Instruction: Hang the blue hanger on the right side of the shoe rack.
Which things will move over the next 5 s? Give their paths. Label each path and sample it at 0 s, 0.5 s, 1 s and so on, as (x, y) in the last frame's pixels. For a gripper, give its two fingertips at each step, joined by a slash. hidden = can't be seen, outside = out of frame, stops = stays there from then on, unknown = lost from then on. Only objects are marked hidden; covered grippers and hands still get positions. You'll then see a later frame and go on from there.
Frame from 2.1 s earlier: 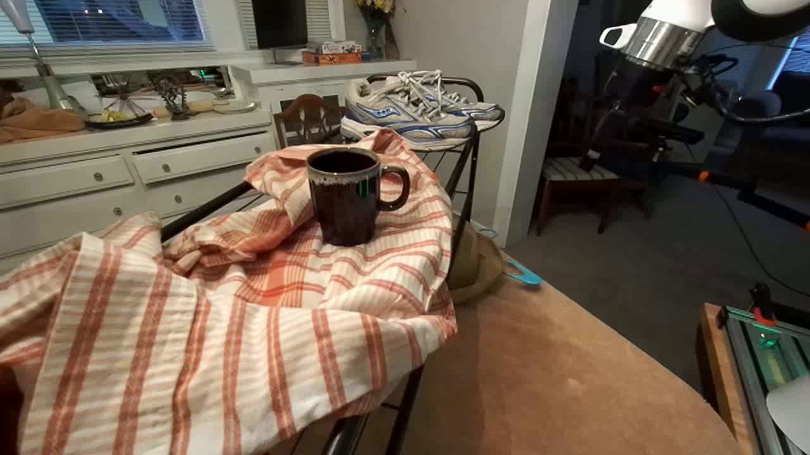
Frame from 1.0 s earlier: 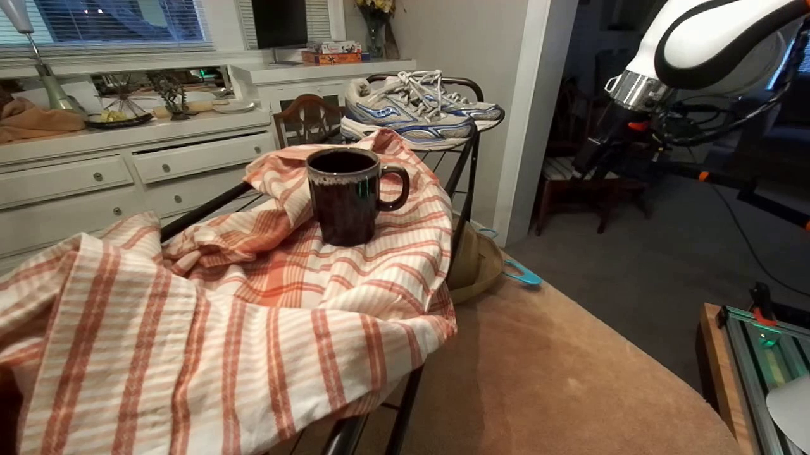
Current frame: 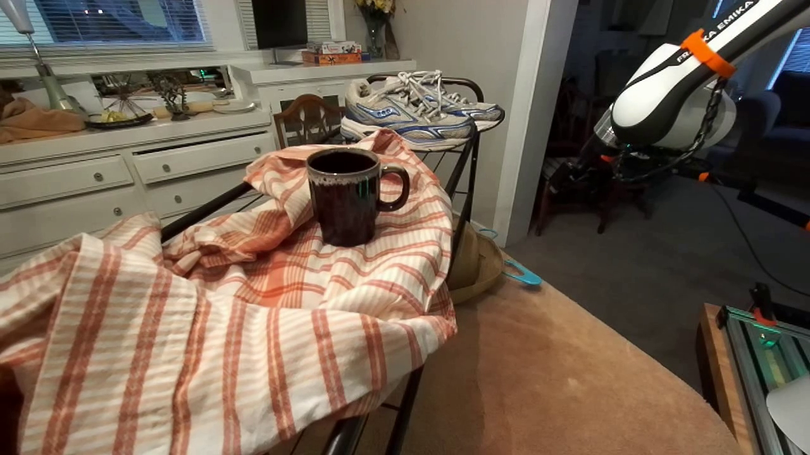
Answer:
gripper: (577, 199)/(550, 200) (571, 206)/(544, 200) (566, 219)/(538, 208) (539, 237)/(513, 221) (529, 243)/(503, 228) (525, 241)/(499, 225) (514, 243)/(493, 228) (503, 244)/(491, 236) (501, 243)/(489, 234) (491, 244)/(485, 240) (487, 239)/(485, 238)

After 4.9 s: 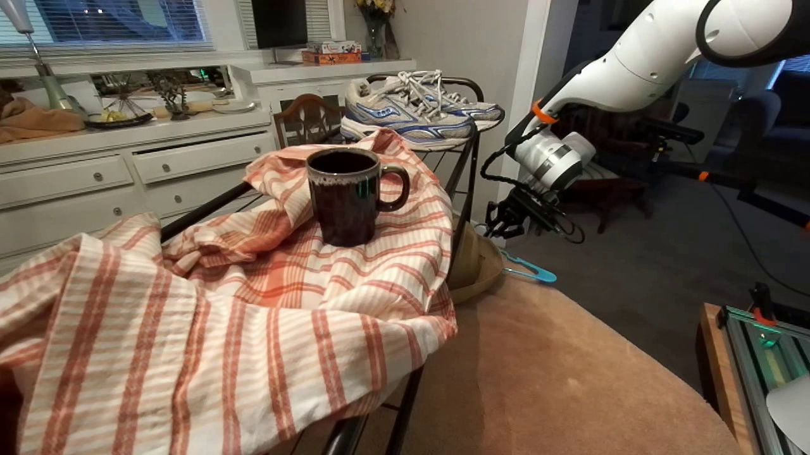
blue plastic hanger: (491, 253) (503, 256) (523, 259) (539, 240) (535, 207) (528, 175) (512, 147) (511, 129) (494, 123) (475, 119) (459, 116)
gripper: (487, 239)/(485, 238) (496, 240)/(495, 238) (514, 238)/(512, 237) (529, 216)/(527, 215) (527, 179)/(525, 179) (520, 142)/(519, 142) (520, 115)/(519, 115) (511, 90)/(511, 91) (494, 81)/(494, 82) (477, 74)/(478, 75) (463, 73)/(464, 74)

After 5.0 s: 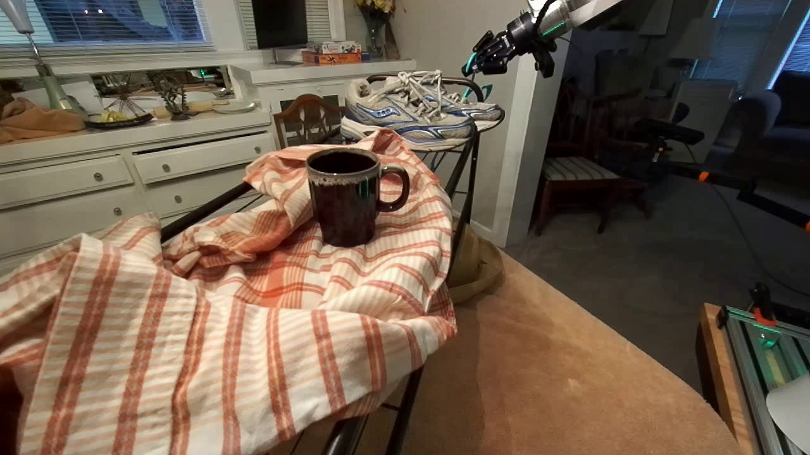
blue plastic hanger: (459, 116) (453, 119) (450, 120) (449, 120) (448, 120) (447, 124) (447, 125) (446, 123) (442, 122) (437, 127) (430, 136)
gripper: (463, 73)/(464, 74) (455, 76)/(456, 78) (453, 82)/(454, 83) (451, 76)/(452, 77) (449, 79)/(450, 80) (450, 85)/(451, 87) (451, 86)/(452, 88) (448, 85)/(450, 87) (437, 83)/(439, 85) (425, 82)/(427, 84) (419, 67)/(429, 84)

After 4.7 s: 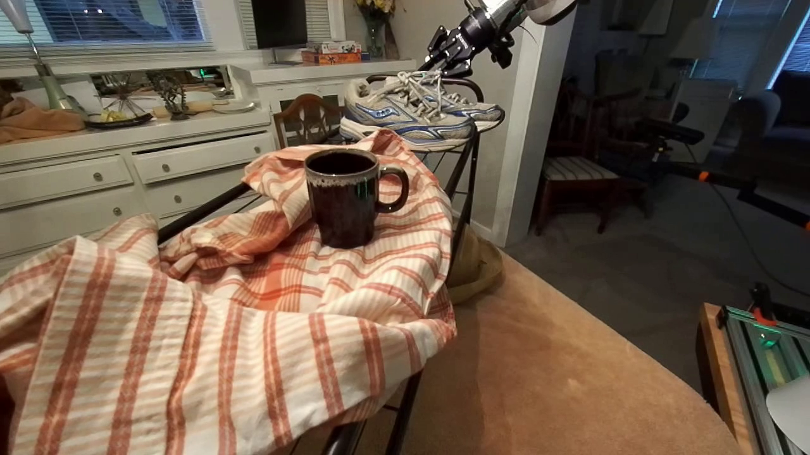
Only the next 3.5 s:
blue plastic hanger: (434, 129) (427, 143) (437, 148) stops
gripper: (421, 76)/(426, 84) (420, 60)/(436, 84) (427, 68)/(447, 94) (447, 55)/(463, 80) (485, 53)/(499, 71) (518, 37)/(523, 48) (555, 25)/(554, 24) (586, 26)/(582, 13)

